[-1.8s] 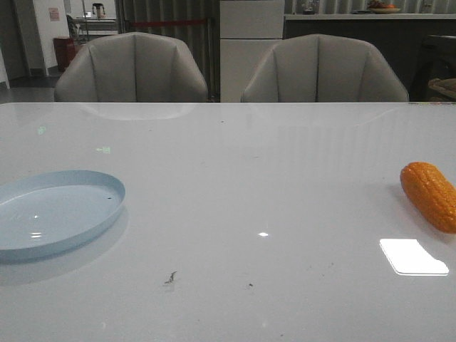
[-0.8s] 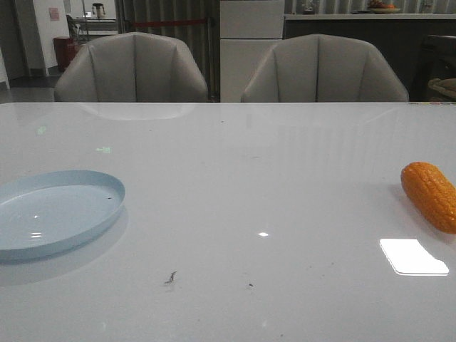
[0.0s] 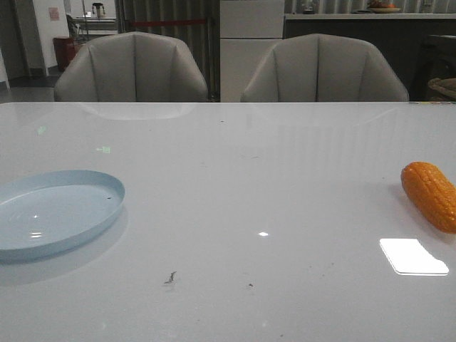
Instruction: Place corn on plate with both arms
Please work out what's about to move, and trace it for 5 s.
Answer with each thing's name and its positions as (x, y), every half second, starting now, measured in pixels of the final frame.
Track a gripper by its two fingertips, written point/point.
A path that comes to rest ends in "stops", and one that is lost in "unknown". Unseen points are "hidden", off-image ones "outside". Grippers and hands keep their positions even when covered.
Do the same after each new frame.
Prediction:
light blue plate: (44, 214) (44, 214) (44, 214) (44, 214) (44, 214) (44, 214) (44, 214) (43, 214) (48, 213) (58, 212) (137, 131)
robot's left gripper: outside outside outside outside outside outside outside outside outside outside/(3, 212) (78, 124)/(86, 122)

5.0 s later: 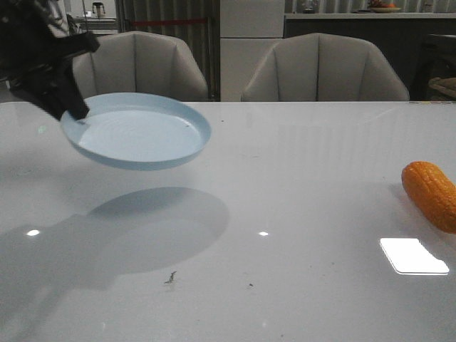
light blue plate: (136, 131) (213, 143) (243, 180) (235, 211) (229, 217) stops
orange corn cob: (432, 197) (432, 197) (432, 197) (432, 197) (432, 197) (432, 197) (432, 197) (432, 197) (432, 197) (435, 197) (375, 120)
robot's left gripper: (77, 125)/(85, 122) (164, 108)/(172, 104) (177, 189)/(185, 186) (172, 202)/(180, 200) (163, 193)/(192, 188) (149, 48)/(177, 48) outside outside outside stops
robot's right gripper: outside outside outside outside outside outside outside outside (429, 138)/outside (423, 196)/outside (400, 141)/(435, 145)

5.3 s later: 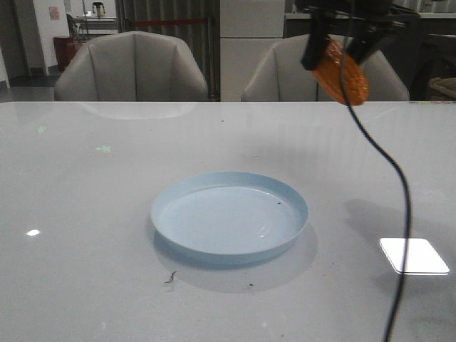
orange corn cob: (338, 71) (269, 144) (229, 193) (228, 201) stops
robot's right gripper: (320, 65)/(351, 68) (192, 124)/(225, 124) (196, 191)/(229, 186) (197, 190)/(232, 184) (242, 32)/(277, 36) outside outside outside outside stops

